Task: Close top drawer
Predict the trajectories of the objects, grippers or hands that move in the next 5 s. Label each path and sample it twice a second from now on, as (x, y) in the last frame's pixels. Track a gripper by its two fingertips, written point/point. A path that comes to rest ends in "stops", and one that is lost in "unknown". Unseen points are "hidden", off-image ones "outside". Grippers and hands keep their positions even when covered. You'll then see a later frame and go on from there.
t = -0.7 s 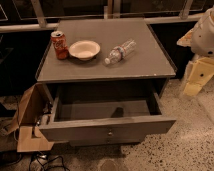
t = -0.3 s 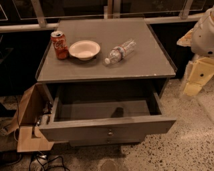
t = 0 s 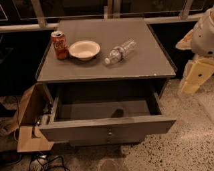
robot gripper with yellow fingers: (176, 46)/(184, 94) (174, 61)/(177, 81) (174, 69)/(175, 72) (175, 79)/(176, 83) (173, 94)/(174, 98) (169, 111)/(169, 115) (165, 129)/(165, 133) (160, 134)/(161, 138) (156, 135)/(157, 139) (152, 133)/(153, 137) (147, 131)/(149, 133)

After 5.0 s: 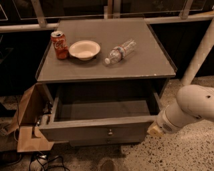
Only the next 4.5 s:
gray top drawer: (107, 112) (107, 112) (107, 109) (106, 106) (105, 103) (105, 102) (105, 100) (104, 98) stops
robot gripper with yellow fingers: (147, 131)/(149, 133) (145, 130)/(146, 132) (141, 124)/(143, 127) (137, 116)/(139, 119) (133, 108)/(134, 111) (132, 108)/(134, 111) (132, 105)/(134, 108) (133, 100)/(135, 103) (133, 98)/(135, 101) (134, 99)/(136, 101)

